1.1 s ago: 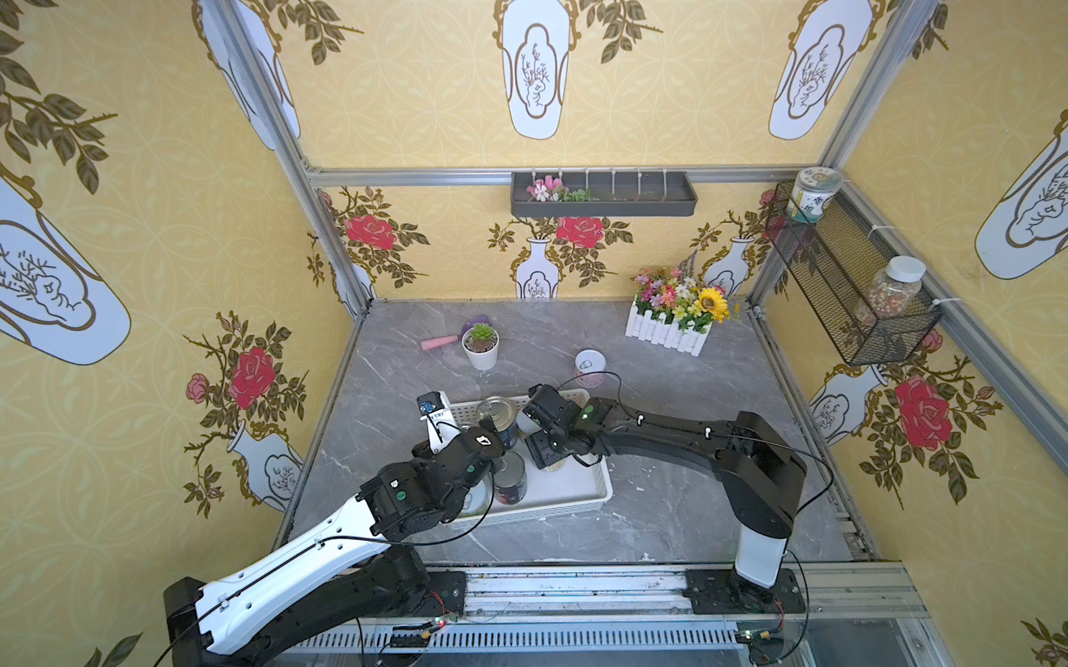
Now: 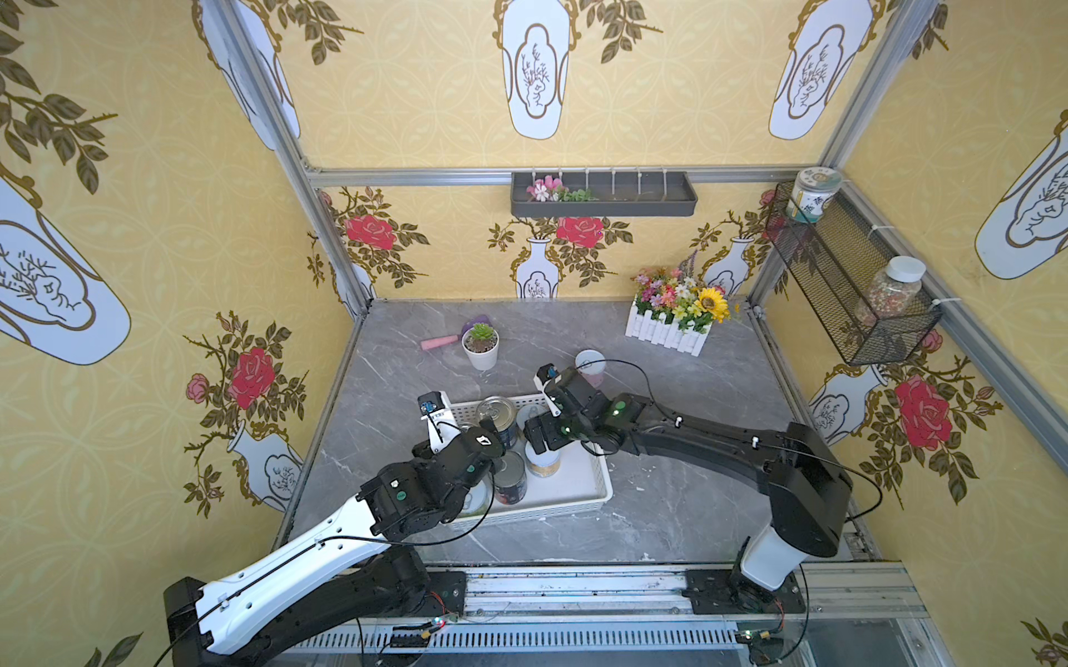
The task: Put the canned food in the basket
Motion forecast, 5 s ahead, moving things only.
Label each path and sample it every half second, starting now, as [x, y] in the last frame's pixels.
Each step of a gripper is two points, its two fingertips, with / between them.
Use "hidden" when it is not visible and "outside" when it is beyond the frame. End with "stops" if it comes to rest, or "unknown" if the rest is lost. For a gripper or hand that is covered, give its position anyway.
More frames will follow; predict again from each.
pink can with white lid: [589, 367] [589, 367] [589, 367] [589, 367] [589, 367] [589, 368] [589, 370] [597, 373] [606, 376] [612, 379] hidden
robot's right gripper: [526, 433]/[562, 416] [572, 374]/[612, 370] [581, 338]/[621, 336] [578, 346]/[616, 344] [575, 359]/[611, 355] [571, 367]/[606, 362] [573, 366]/[605, 362] [579, 365]/[609, 361] [591, 360]/[622, 356] [596, 379]/[628, 373] [582, 417]/[615, 406]

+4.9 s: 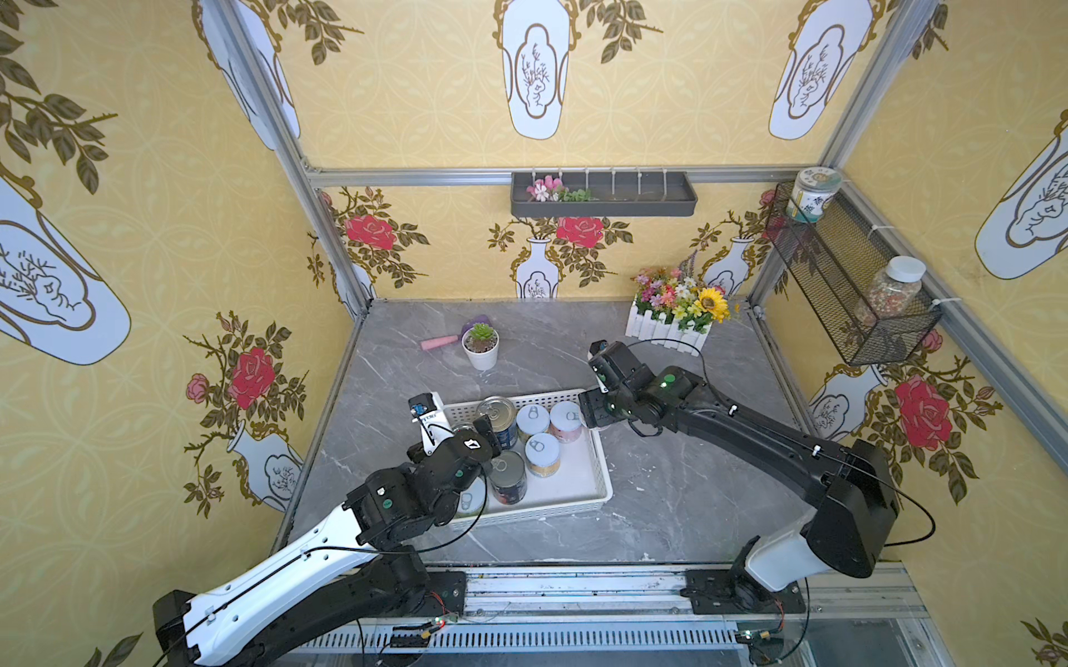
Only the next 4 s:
robot's left gripper: [442, 436]/[488, 418] [442, 436]/[488, 419] [442, 436]/[488, 419] [443, 436]/[489, 419] [443, 436]/[489, 419] [442, 436]/[488, 419] [441, 429]/[486, 412] [381, 413]/[421, 382] [373, 432]/[417, 408]
robot's right gripper: [583, 408]/[616, 398] [569, 432]/[600, 417] [560, 463]/[591, 445] [565, 479]/[595, 459] [554, 482]/[584, 463] [548, 475]/[584, 452] [595, 419]/[640, 404] [693, 401]/[739, 407] [703, 407]/[747, 417]

